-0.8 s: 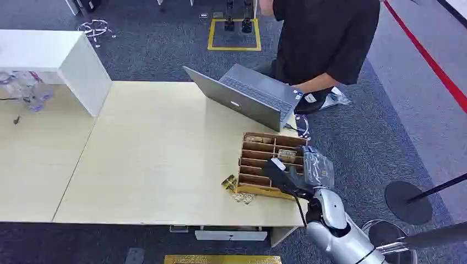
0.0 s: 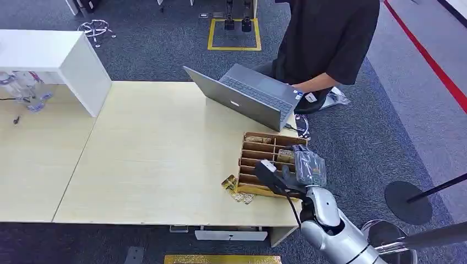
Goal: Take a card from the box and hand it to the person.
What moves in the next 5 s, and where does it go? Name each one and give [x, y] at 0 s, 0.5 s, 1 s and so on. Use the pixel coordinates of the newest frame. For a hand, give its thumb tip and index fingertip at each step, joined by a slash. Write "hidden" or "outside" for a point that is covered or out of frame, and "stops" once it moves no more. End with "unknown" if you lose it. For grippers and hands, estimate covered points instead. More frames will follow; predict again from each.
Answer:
small gold patterned card: [287, 156] [287, 156] [287, 157] [289, 158] [289, 155] [288, 150] [289, 140] [315, 125] [338, 117] [333, 109] [317, 100]
five-fingered robot hand: [285, 166]/[289, 148] [284, 168]/[292, 148] [284, 167]/[290, 150] [286, 163]/[287, 153] [287, 158]/[287, 151] [286, 153]/[286, 146] [288, 143]/[287, 136] [312, 128]/[315, 120] [334, 119]/[338, 111] [333, 125]/[346, 101] [327, 137]/[357, 96]
human hand on the left: outside outside outside outside outside outside outside [266, 75]/[259, 74] [262, 74]/[255, 71] [257, 71]/[251, 69] [259, 69]/[254, 70]
human hand on the right: outside outside outside outside outside outside outside [327, 86]/[319, 93] [332, 101]/[325, 109] [330, 107]/[324, 114] [319, 100]/[313, 104]

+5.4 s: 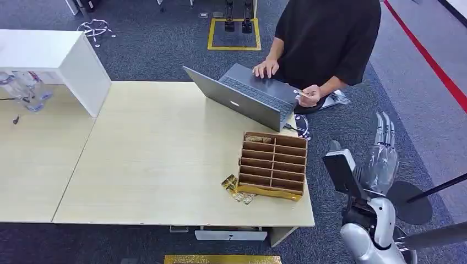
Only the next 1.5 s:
five-fingered robot hand: [334, 142]/[378, 113] [371, 176]/[384, 160] [335, 180]/[362, 160] [299, 184]/[340, 161]

